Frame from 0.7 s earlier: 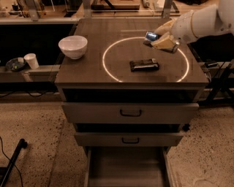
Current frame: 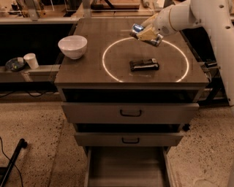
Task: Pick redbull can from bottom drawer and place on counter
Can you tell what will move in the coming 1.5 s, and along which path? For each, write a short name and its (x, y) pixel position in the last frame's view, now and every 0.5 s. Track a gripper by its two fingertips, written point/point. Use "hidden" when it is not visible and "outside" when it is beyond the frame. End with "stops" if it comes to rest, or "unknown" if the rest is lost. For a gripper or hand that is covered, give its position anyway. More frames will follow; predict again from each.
blue and silver Red Bull can: (147, 35) (138, 37) (136, 41) (135, 41)
robot gripper: (137, 37)/(140, 26) (129, 38)/(133, 29) (127, 43)/(129, 34) (127, 44)/(129, 34)

